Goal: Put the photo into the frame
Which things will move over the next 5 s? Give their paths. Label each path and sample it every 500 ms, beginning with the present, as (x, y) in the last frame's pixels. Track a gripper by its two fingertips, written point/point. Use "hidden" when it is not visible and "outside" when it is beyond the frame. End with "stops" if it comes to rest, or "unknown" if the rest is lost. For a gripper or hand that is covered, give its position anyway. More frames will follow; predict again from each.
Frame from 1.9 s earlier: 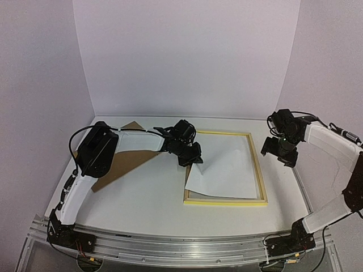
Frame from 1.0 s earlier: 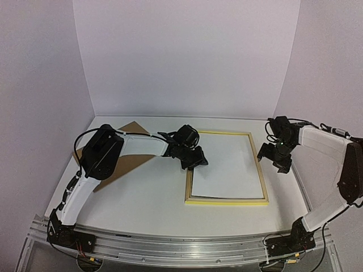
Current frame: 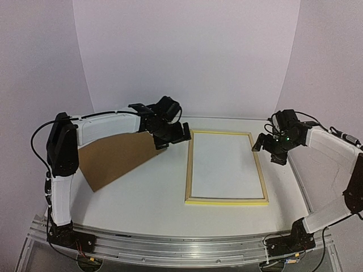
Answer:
brown backing board: (117, 154) (117, 154) (117, 154) (118, 153) (121, 154) (121, 153) (118, 142) (119, 140) (135, 126) (164, 113) (175, 120)
robot's left gripper: (168, 145)/(189, 138) (96, 153)/(112, 140) (78, 174)/(91, 159) (83, 177)/(95, 161) (95, 182)/(106, 165) (95, 182)/(106, 165) (98, 182)/(109, 166) (101, 183)/(112, 167) (87, 156)/(100, 140) (160, 118)/(183, 123) (175, 123)/(196, 132)
robot's right gripper: (253, 149)/(270, 160) (197, 151)/(215, 155) (165, 142)/(180, 146) (160, 139)/(174, 143) (159, 139)/(171, 144) (162, 137)/(170, 142) (150, 113)/(153, 118) (139, 133)/(139, 133) (147, 119)/(147, 119) (188, 98)/(189, 98) (195, 108)/(195, 108)

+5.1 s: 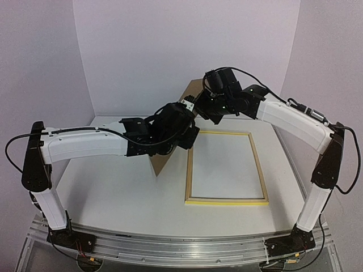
brown backing board: (178, 121) (179, 123) (183, 121) (174, 108) (175, 111) (194, 134) (214, 156) (215, 160) stops
robot's left gripper: (174, 122)/(193, 130) (182, 125)/(187, 127) (186, 126)/(186, 126) (168, 101)/(168, 101) (170, 87)/(170, 87) (186, 111)/(186, 111) (191, 137)/(191, 137) (186, 141)/(186, 141) stops
robot's right gripper: (196, 109)/(196, 109) (197, 109)/(197, 109) (191, 98)/(202, 111) (219, 73)/(235, 89) (245, 119)/(264, 129) (278, 130)/(300, 142) (277, 140)/(298, 153) (271, 156)/(287, 168) (261, 163)/(271, 172) (259, 169)/(266, 175) (260, 172)/(264, 175)

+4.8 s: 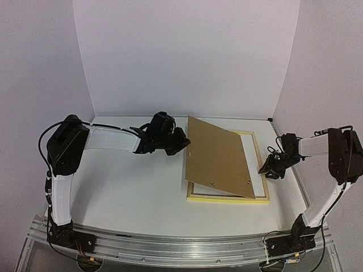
brown backing board: (217, 159) (218, 157) (219, 155) (220, 156) (221, 157) (220, 158) (219, 159) (218, 159) (216, 159) (198, 171) (182, 182)
yellow wooden picture frame: (226, 165) (224, 163) (223, 161) (222, 161) (221, 160) (220, 161) (219, 161) (218, 161) (216, 161) (198, 172) (182, 184)
robot's left gripper: (188, 142)/(188, 142) (191, 140)/(192, 140) (192, 138)/(192, 138) (194, 141)/(194, 141) (196, 143)/(197, 143) (191, 151)/(197, 150) (181, 144)/(201, 143) (177, 147)/(190, 146) (185, 150)/(187, 150) (159, 165)/(161, 165) (137, 183)/(139, 183)
robot's right gripper: (260, 172)/(264, 175) (259, 171)/(261, 173) (258, 171)/(260, 173) (257, 171)/(259, 173) (256, 171)/(258, 173) (255, 171)/(257, 173) (254, 171)/(256, 173) (250, 167)/(257, 173) (248, 164)/(254, 169) (234, 169)/(239, 172) (230, 169)/(238, 172)

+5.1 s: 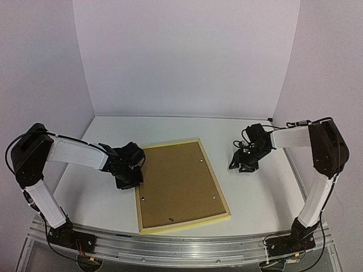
robot's left gripper: (135, 184)/(138, 184) (135, 186)/(137, 185) (134, 189)/(137, 188) (135, 189)/(137, 188) (135, 189)/(137, 188) (135, 189)/(138, 188) (136, 190)/(138, 189) (136, 190)/(139, 188) (133, 183)/(146, 176) (141, 137)/(161, 133) (144, 145)/(157, 148)
robot's right gripper: (230, 167)/(239, 170) (185, 164)/(194, 163) (159, 187)/(159, 187) (147, 196)/(147, 196) (144, 201)/(144, 201) (143, 202)/(143, 202) (144, 205)/(144, 205) (144, 202)/(146, 202) (178, 164)/(192, 167) (213, 205)/(228, 210) (207, 202)/(220, 208)

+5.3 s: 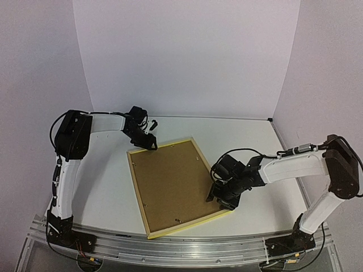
brown backing board: (178, 186) (179, 184) (182, 185) (183, 183) (190, 178) (194, 176) (195, 176) stops
yellow wooden picture frame: (178, 188) (179, 185) (182, 186) (183, 184) (190, 179) (194, 177) (195, 177) stops
robot's left gripper: (148, 146)/(156, 149) (139, 155)/(143, 156) (130, 179)/(133, 178) (128, 182)/(131, 181) (140, 170)/(142, 170) (144, 166)/(146, 167) (145, 166)/(147, 166) (146, 166)/(148, 166) (146, 166)/(149, 166) (147, 165)/(149, 165) (148, 163)/(151, 163)
robot's right gripper: (208, 199)/(220, 206) (221, 180)/(231, 188) (221, 163)/(231, 167) (215, 154)/(225, 156) (157, 182)/(160, 182) (152, 184)/(152, 184) (152, 188)/(152, 188) (154, 190)/(154, 190) (154, 191)/(154, 191) (161, 177)/(170, 175) (233, 160)/(252, 166)

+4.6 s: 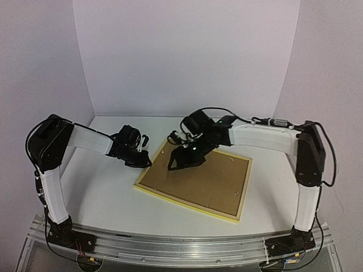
brown backing board: (197, 176) (197, 174) (194, 172) (190, 170) (190, 174) (195, 182) (199, 183) (202, 186) stops
yellow wooden picture frame: (197, 177) (197, 175) (194, 173) (190, 171) (190, 175) (195, 183) (199, 184) (202, 188) stops
robot's left gripper: (147, 164)/(150, 164) (149, 163)/(151, 163) (148, 164)/(150, 164) (143, 193)/(156, 190) (118, 187)/(138, 176) (123, 187)/(139, 178) (138, 191)/(148, 187) (145, 187)/(148, 185) stops
robot's right gripper: (170, 168)/(181, 166) (239, 164)/(256, 170) (239, 175)/(247, 178) (231, 153)/(233, 154) (221, 148)/(223, 147) (219, 149)/(221, 148) (214, 141)/(224, 139) (166, 162)/(167, 163) (157, 183)/(158, 183) (157, 191)/(157, 191) (158, 195)/(158, 195)

